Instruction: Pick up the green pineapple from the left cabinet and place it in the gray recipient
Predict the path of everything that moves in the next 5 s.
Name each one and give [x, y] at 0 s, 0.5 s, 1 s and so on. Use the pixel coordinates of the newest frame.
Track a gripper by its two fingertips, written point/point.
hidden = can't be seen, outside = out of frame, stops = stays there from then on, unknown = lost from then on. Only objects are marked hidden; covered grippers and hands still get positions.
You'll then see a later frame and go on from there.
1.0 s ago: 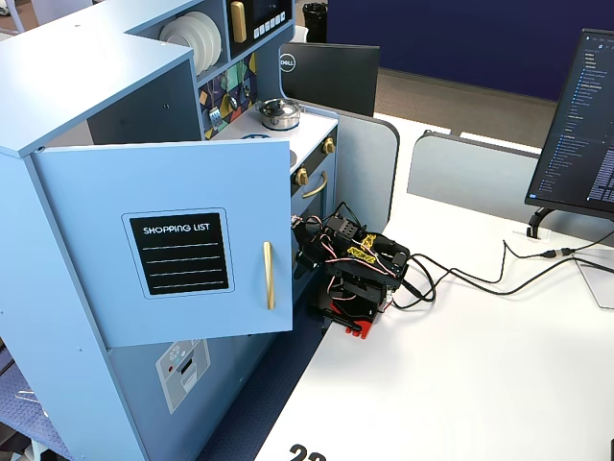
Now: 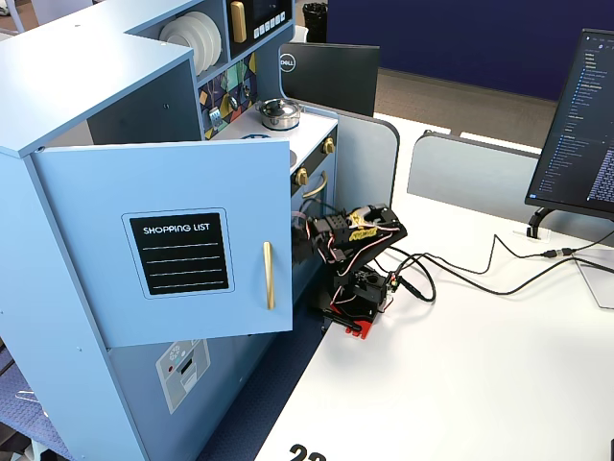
black robot gripper: [271, 272]/[264, 262] [249, 263]/[240, 246] [229, 256]/[222, 241] [227, 247]/[223, 234] [234, 233]/[232, 221] [242, 206]/[243, 195] [249, 144]/[258, 135] [249, 161]/[258, 148] [248, 179]/[257, 161] [290, 261]/[285, 255] [296, 279]/[292, 275]

